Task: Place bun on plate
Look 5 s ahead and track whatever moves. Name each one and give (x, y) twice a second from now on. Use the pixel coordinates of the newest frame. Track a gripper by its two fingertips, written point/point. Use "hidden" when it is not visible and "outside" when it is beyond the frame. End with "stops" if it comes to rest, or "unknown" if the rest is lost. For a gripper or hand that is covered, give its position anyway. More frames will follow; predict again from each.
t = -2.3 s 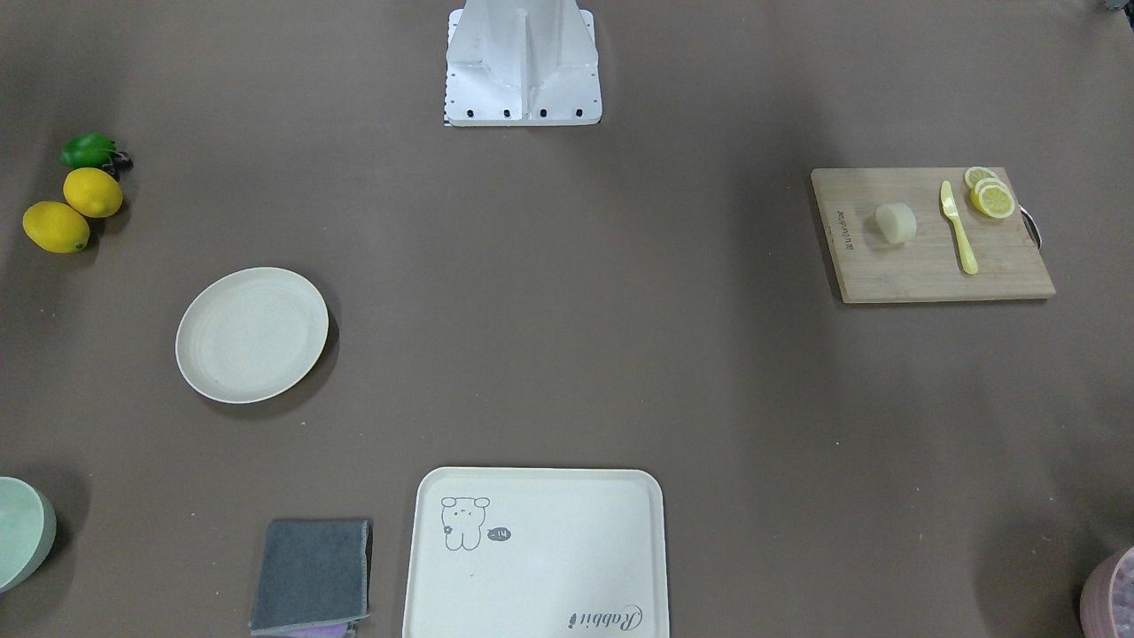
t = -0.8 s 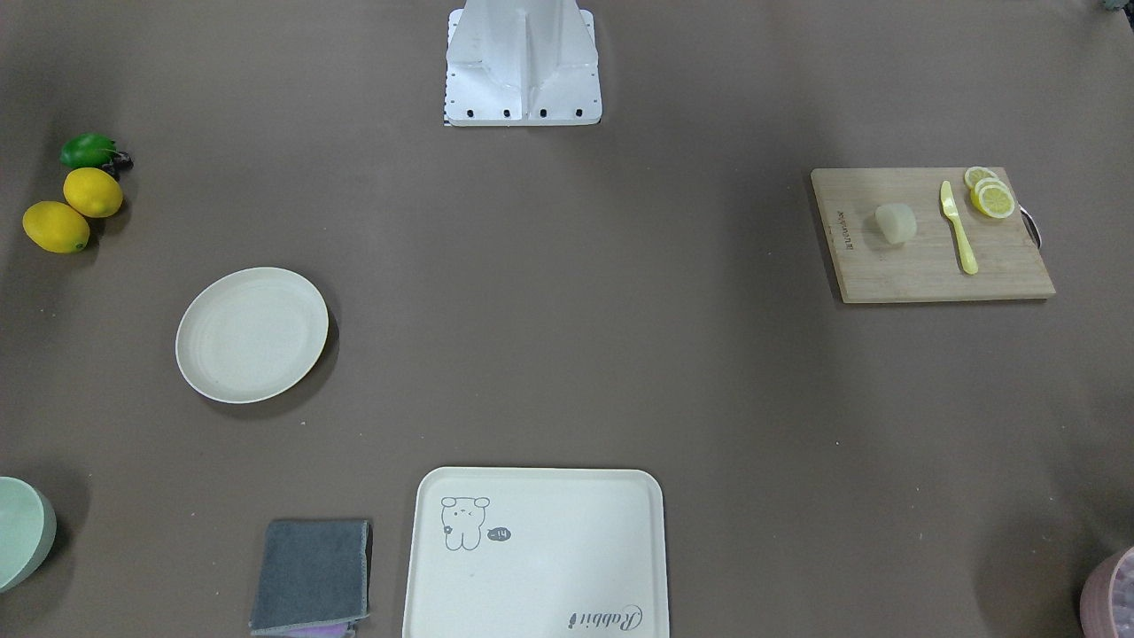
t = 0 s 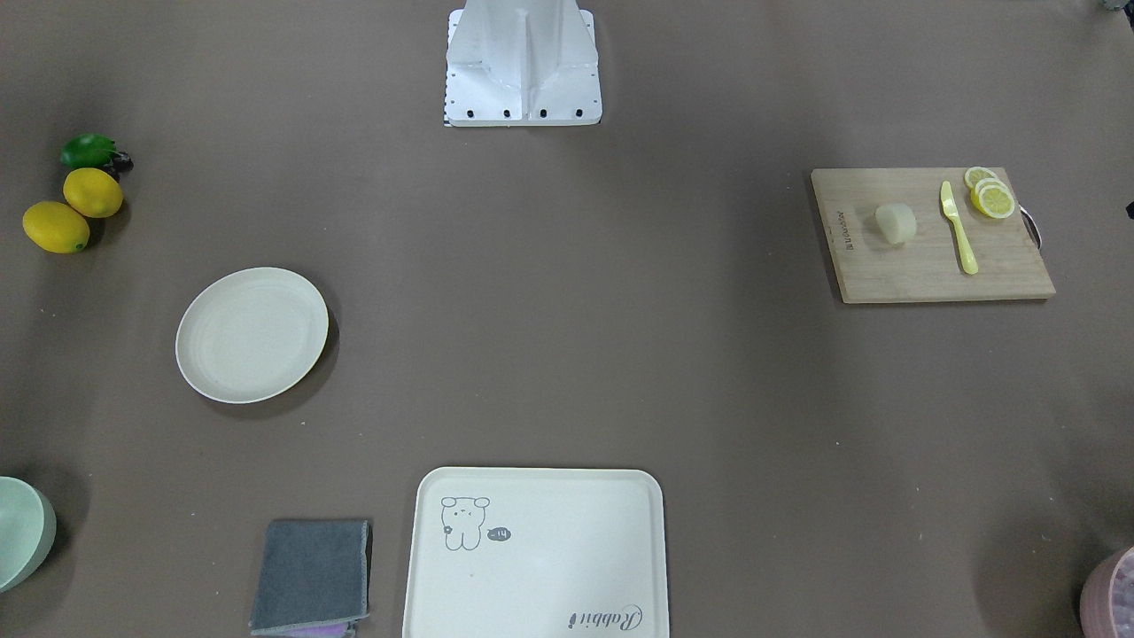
round cream plate: (252, 335) (252, 335) (252, 335) (261, 333) (276, 331) (381, 313) (523, 289) (535, 285) (547, 282) stops
robot's left gripper: outside/(1126, 218) outside/(1119, 218) outside/(1119, 218) outside/(1120, 219) outside/(1120, 220) outside/(1122, 223) outside/(1122, 225) outside/(1121, 225) outside/(1099, 228) (1037, 252)/(977, 233) (964, 227)/(911, 213)
robot's right gripper: outside (104, 309)/(48, 305) (200, 333)/(154, 329) (209, 324)/(180, 322) (214, 316)/(212, 316) (322, 295)/(320, 295) (460, 261)/(458, 260) (494, 247)/(490, 246) (478, 251)/(427, 239) (301, 291)/(229, 281) (130, 270)/(48, 271)

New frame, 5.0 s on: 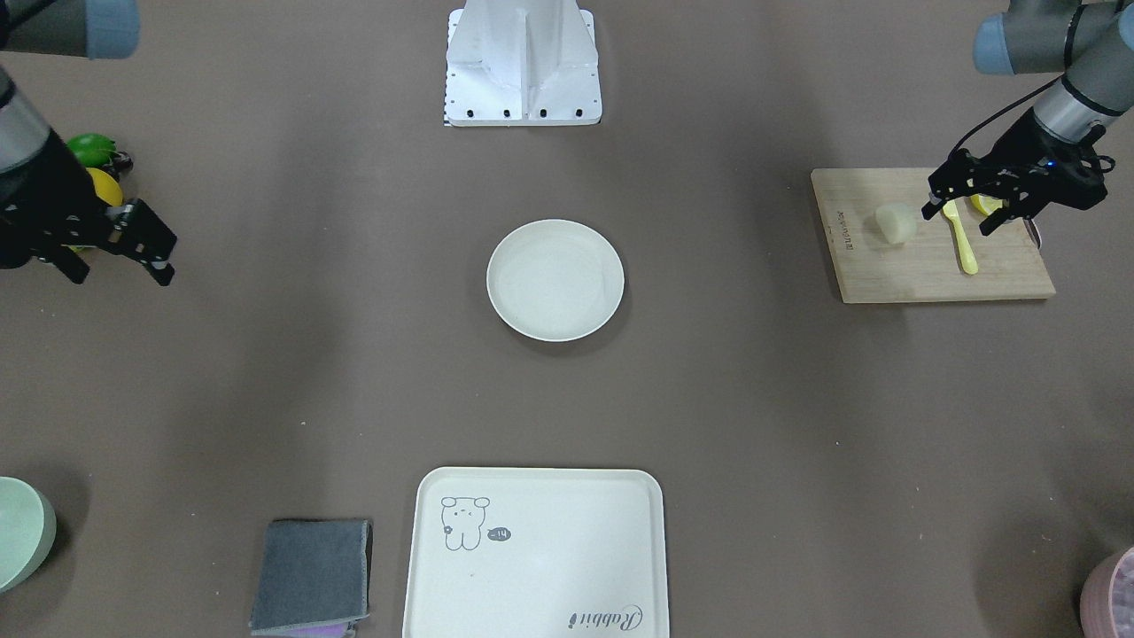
small pale bun: (895, 223) (894, 224) (892, 225) (862, 230) (761, 246) (660, 263) (608, 269) (589, 269) (571, 269) stops
robot's left gripper: (963, 227)/(911, 213) (924, 226)/(874, 217) (907, 229)/(877, 224) (876, 229)/(871, 228) (798, 250)/(793, 248) (669, 270)/(665, 269) (571, 261)/(566, 260) (576, 263)/(546, 254) (576, 257)/(526, 241) (615, 244)/(557, 230) (773, 239)/(702, 231)
robot's right gripper: (129, 270)/(46, 271) (86, 256)/(3, 258) (81, 255)/outside (4, 248)/outside outside outside outside outside outside outside outside

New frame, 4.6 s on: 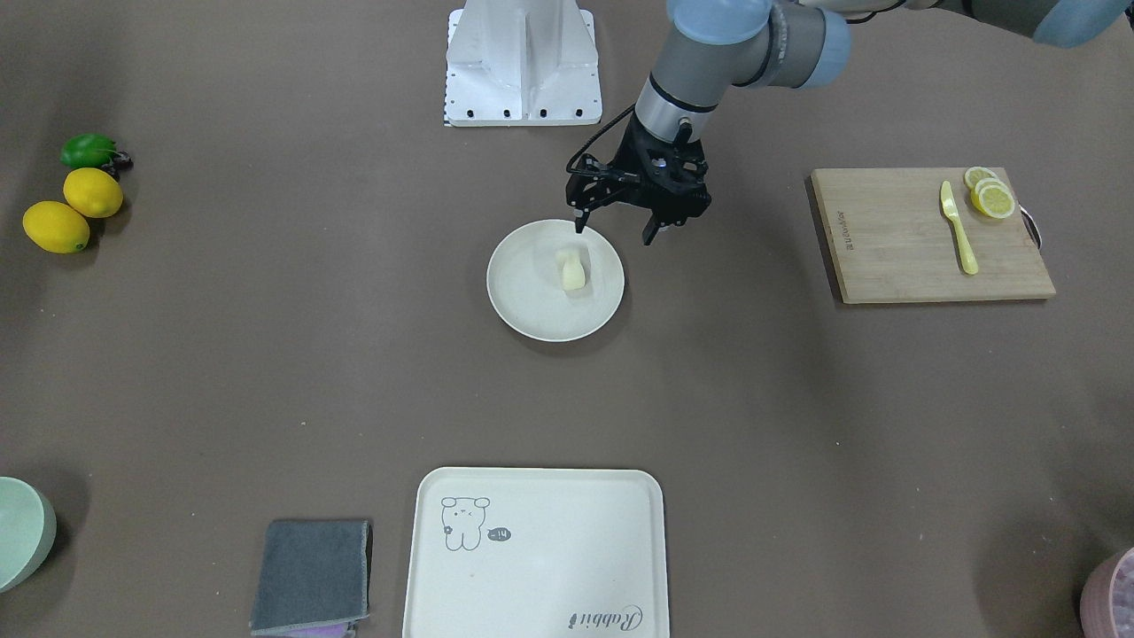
robot's left gripper: (636, 240)/(576, 228) (824, 241)/(749, 232) (1105, 254)/(1018, 234) outside outside outside outside stops

